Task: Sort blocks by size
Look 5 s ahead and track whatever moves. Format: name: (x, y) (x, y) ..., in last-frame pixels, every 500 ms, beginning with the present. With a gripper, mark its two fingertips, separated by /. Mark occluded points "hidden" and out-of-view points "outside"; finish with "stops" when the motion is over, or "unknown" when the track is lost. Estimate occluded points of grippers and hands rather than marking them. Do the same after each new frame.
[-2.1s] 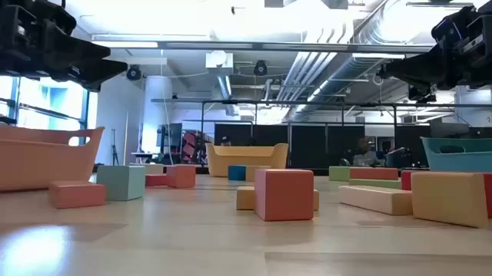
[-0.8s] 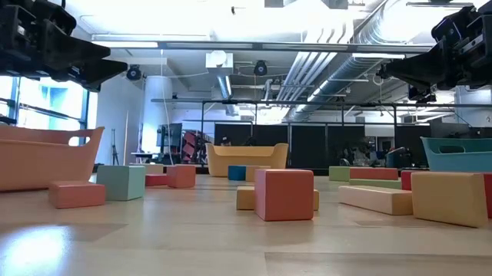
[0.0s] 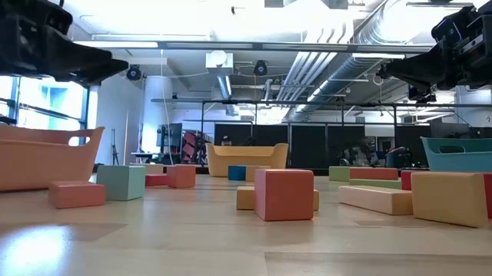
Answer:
robot's left gripper: (128, 65)/(113, 59) (128, 65)/(113, 59) (129, 54)/(114, 36) (129, 46)/(114, 27) stops
robot's right gripper: (386, 71)/(386, 71) (399, 26)/(399, 26) outside outside outside outside outside outside outside outside outside

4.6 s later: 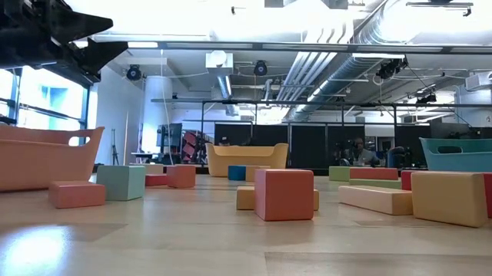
robot's left gripper: (129, 45)/(114, 25) (129, 45)/(114, 25) (129, 46)/(114, 27) (129, 49)/(114, 29) (129, 49)/(114, 29) (129, 49)/(114, 29) (129, 49)/(114, 29) (129, 48)/(114, 28) (129, 48)/(114, 28) (127, 41)/(111, 19) (147, 17)/outside
robot's right gripper: outside outside outside outside outside outside outside outside outside outside (387, 44)/(392, 52)

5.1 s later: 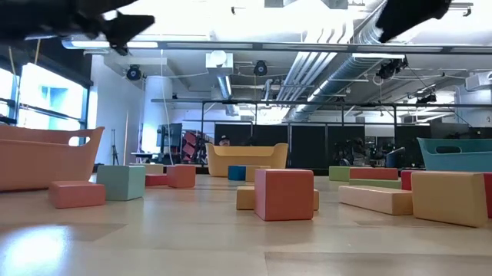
mint green cube: (121, 182) (121, 182) (121, 182) (121, 182) (137, 164) (146, 126) (55, 98) hidden hidden hidden hidden
robot's left gripper: (159, 19)/outside (187, 58)/(170, 44) (154, 121)/(130, 116) (138, 178)/(118, 180) (143, 189)/(133, 193) (179, 121)/(177, 119) (58, 105)/(56, 105) outside (7, 137)/outside outside (257, 108)/(262, 96)
robot's right gripper: (378, 29)/(381, 41) (311, 34)/(315, 51) (289, 56)/(293, 68) (287, 57)/(289, 70) (288, 60)/(291, 73) (288, 59)/(291, 73) (290, 63)/(293, 76) (292, 69)/(295, 81) (313, 48)/(315, 60) (317, 44)/(320, 55) (336, 25)/(339, 41)

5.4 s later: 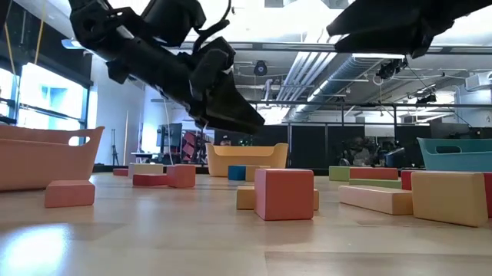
dark red block: (151, 179) (151, 179) (151, 179) (151, 179) (146, 178) (129, 173) (128, 173) (128, 173) (160, 156) (224, 134) (254, 144)
pink basket: (46, 159) (46, 159) (46, 159) (46, 159) (46, 159) (46, 159) (43, 157) (30, 153) (22, 156) stops
robot's left gripper: (256, 133)/(263, 126) (255, 118)/(260, 112) (188, 130)/(190, 128) (162, 155)/(170, 155) (157, 172)/(168, 174) (154, 187)/(162, 192) (168, 151)/(155, 154) (144, 180)/(124, 186) (140, 178)/(137, 180) (256, 112)/(256, 112) (258, 149)/(259, 150)
robot's right gripper: (328, 32)/(335, 48) (317, 57)/(325, 73) stops

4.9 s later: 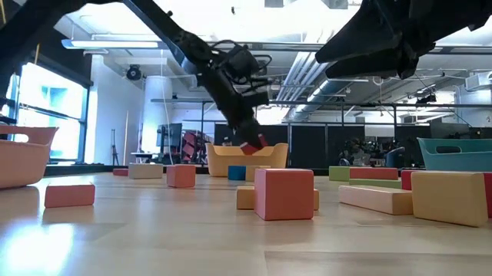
robot's left gripper: (260, 146)/(261, 148) (252, 148)/(255, 152) (245, 86)/(249, 88) (207, 85)/(209, 84) (201, 82)/(204, 82) (188, 70)/(193, 71) (195, 60)/(200, 60) (180, 78)/(185, 76) (156, 108)/(162, 107) (161, 106)/(167, 104) (167, 99)/(173, 98)
robot's right gripper: (318, 59)/(326, 74) (318, 60)/(327, 75) (320, 58)/(329, 74) (310, 69)/(321, 81) (279, 95)/(289, 95) (281, 95)/(291, 95) (274, 103)/(282, 100) (266, 86)/(271, 89) (271, 83)/(273, 86) (323, 84)/(325, 81) (346, 129)/(350, 128)

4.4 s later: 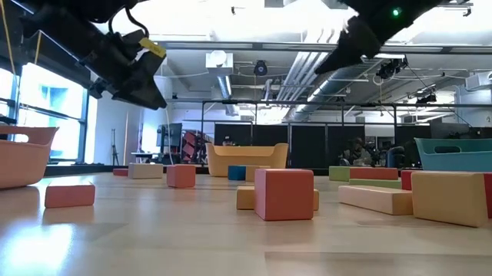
robot's left gripper: (160, 107)/(166, 105) (167, 100)/(173, 98) (167, 99)/(173, 98) (165, 100)/(172, 99) (165, 100)/(171, 99) (166, 101)/(172, 100) (178, 96)/(182, 96) (234, 23)/(234, 23) (296, 37)/(298, 55) (321, 41)/(329, 59) (322, 40)/(328, 51)
robot's right gripper: (317, 74)/(320, 70) (340, 120)/(345, 119) (366, 150)/(364, 147) (368, 173)/(361, 168) (358, 159)/(351, 154) (369, 176)/(358, 172) (355, 160)/(351, 159) (310, 70)/(307, 77) (305, 47)/(297, 58) (302, 49)/(294, 60) (305, 41)/(297, 54)

